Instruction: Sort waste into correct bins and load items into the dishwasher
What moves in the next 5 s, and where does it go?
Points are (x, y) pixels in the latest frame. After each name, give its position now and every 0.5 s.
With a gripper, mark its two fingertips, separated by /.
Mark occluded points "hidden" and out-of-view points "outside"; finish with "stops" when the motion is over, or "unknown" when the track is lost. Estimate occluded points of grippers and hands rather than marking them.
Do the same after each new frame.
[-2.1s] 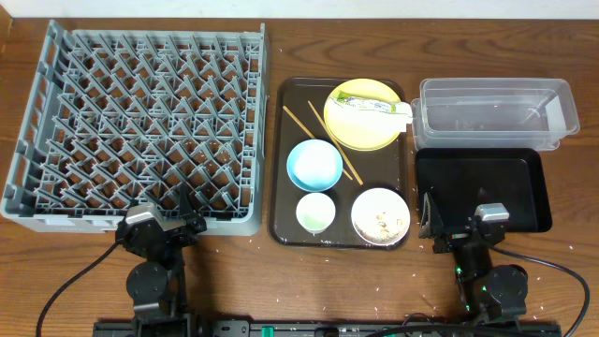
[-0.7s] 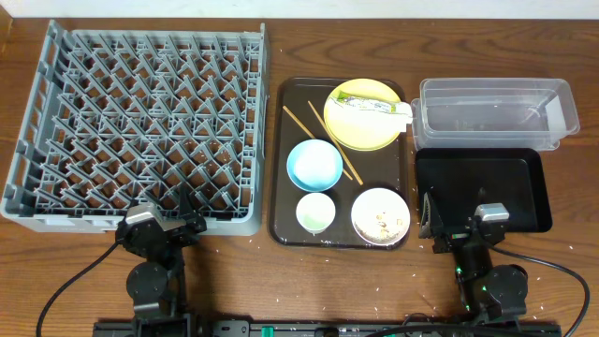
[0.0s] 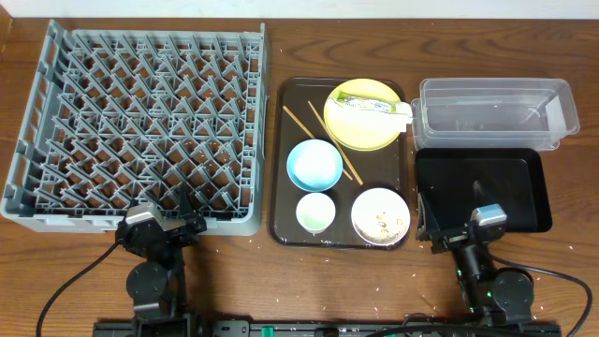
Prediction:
yellow-green snack wrapper: (367, 103) (367, 103) (367, 103) (367, 103) (367, 103) (371, 108) (434, 98) (480, 97) (482, 117) stops
white paper napkin: (373, 113) (373, 113) (373, 113) (373, 113) (373, 114) (379, 119) (427, 102) (462, 97) (463, 116) stops
robot's right gripper: (420, 193)/(471, 182) (410, 153)/(462, 127) (383, 96)/(423, 71) (360, 84)/(390, 59) (349, 119)/(370, 98) (363, 110)/(363, 110) (468, 33)/(468, 33) (501, 87)/(501, 87) (494, 66)/(506, 107) (385, 78)/(427, 87) (340, 187)/(365, 187)

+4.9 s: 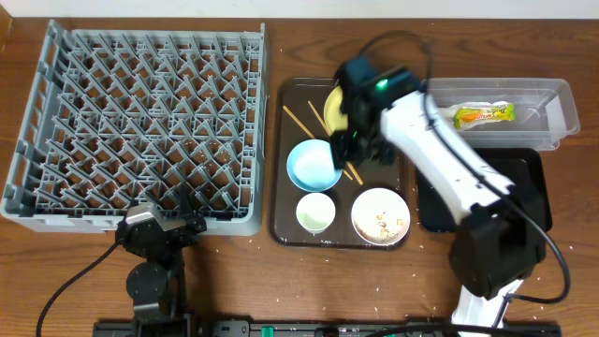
pinkish white bowl: (380, 216) (380, 216) (386, 208) (402, 183) (433, 177) (463, 172) (483, 172) (501, 170) (495, 171) (402, 174) (393, 186)
rice and food scraps: (383, 221) (383, 221) (387, 213) (404, 188) (439, 189) (468, 191) (476, 199) (482, 206) stops
robot's right gripper: (338, 170)/(366, 168) (346, 201)/(368, 205) (358, 208)/(358, 208) (379, 179)/(379, 179) (431, 159)/(431, 159) (457, 168)/(457, 168) (495, 167)/(495, 167) (507, 164)/(507, 164) (502, 160)/(502, 160) (393, 166)/(393, 166) (354, 186)/(354, 186)

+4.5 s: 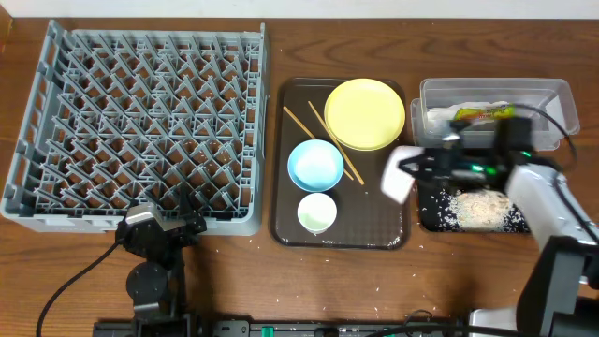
pinkish white bowl: (402, 174) (393, 186) (384, 198) (379, 203) stops
pale green-white cup: (316, 213) (316, 213) (316, 213) (316, 213) (316, 213) (316, 212) (339, 164) (342, 141) (337, 128) (337, 86) (298, 96)
robot's left gripper: (137, 201)/(182, 188) (137, 201)/(182, 188) (137, 201)/(182, 188) (137, 201)/(182, 188) (137, 201)/(182, 188) (137, 201)/(182, 188) (137, 201)/(182, 188) (158, 192)/(202, 187) (181, 132)/(219, 126) (242, 138)/(246, 103) (255, 144)/(256, 110)
robot's right gripper: (393, 166)/(393, 166) (354, 186)/(354, 186) (354, 209)/(354, 209) (351, 217)/(363, 214) (329, 191)/(346, 186) (330, 210)/(330, 210) (352, 165)/(352, 165) (363, 137)/(363, 137) (351, 128)/(351, 128) (349, 89)/(349, 89) (303, 101)/(303, 101)

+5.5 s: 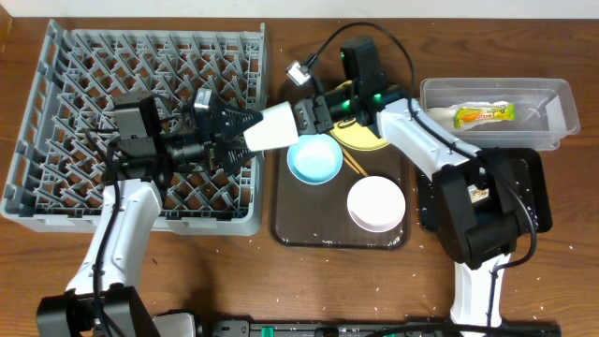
pale green-white cup: (271, 128) (269, 130) (266, 132) (253, 126) (228, 138) (223, 180) (223, 189) stops
robot's left gripper: (258, 144)/(260, 118) (260, 142)/(260, 124) (260, 141)/(261, 126) (243, 134)/(248, 118) (202, 143)/(222, 124) (202, 184)/(229, 170) (211, 191)/(237, 180) (210, 193)/(238, 182) (204, 172)/(240, 156) (205, 168)/(237, 155) (265, 145)/(294, 140)
robot's right gripper: (272, 129)/(272, 129) (266, 134)/(266, 134) (267, 134)/(266, 132) (319, 101)/(328, 106) (340, 107)/(375, 97) (345, 108)/(382, 98) (346, 109)/(383, 99) (345, 109)/(382, 99) (345, 109)/(382, 99) (346, 109)/(381, 99) (356, 106)/(390, 98)

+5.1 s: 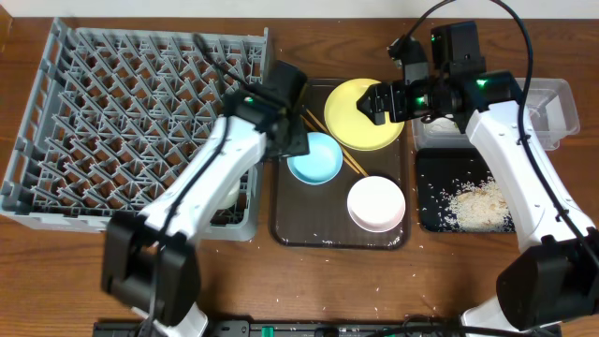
light blue bowl: (314, 158) (315, 158) (319, 158) (322, 158) (321, 159) (321, 159) (321, 159) (322, 158) (326, 147) (302, 114) (204, 72)
robot's left gripper: (271, 147)/(300, 144) (283, 160)/(305, 158) (295, 166)/(302, 165) (297, 166)/(299, 166) (295, 154)/(297, 154) (288, 154)/(311, 149) (290, 154)/(312, 149) (298, 160)/(310, 156) (308, 158)/(309, 158) (270, 122)/(271, 122) (179, 99)/(181, 98)
robot's right gripper: (358, 105)/(393, 98) (359, 105)/(393, 98) (402, 77)/(422, 77) (545, 44)/(576, 57) (554, 43)/outside stops

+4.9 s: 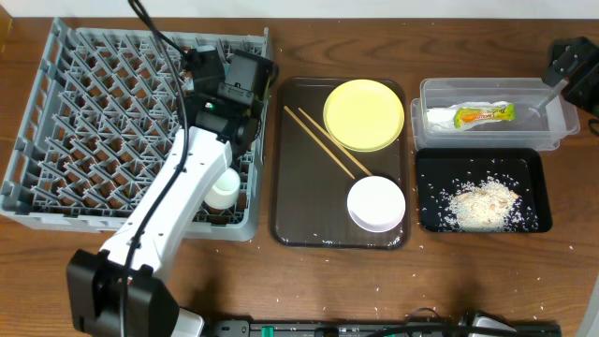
pinkish white bowl: (376, 204) (376, 204) (376, 204) (376, 204) (376, 204) (376, 204) (376, 204) (374, 199) (365, 172) (355, 145) (330, 110)
light blue bowl: (206, 67) (190, 104) (213, 104) (230, 122) hidden hidden hidden (228, 132) stops
robot's left gripper: (185, 100)/(186, 99) (174, 108)/(175, 107) (195, 110)/(196, 110) (203, 127)/(219, 130) (213, 119)/(253, 116) (244, 116)/(286, 111) (304, 139)/(337, 132) (333, 181)/(366, 179) (351, 194)/(362, 193) (354, 186)/(355, 186) (293, 107)/(295, 106)

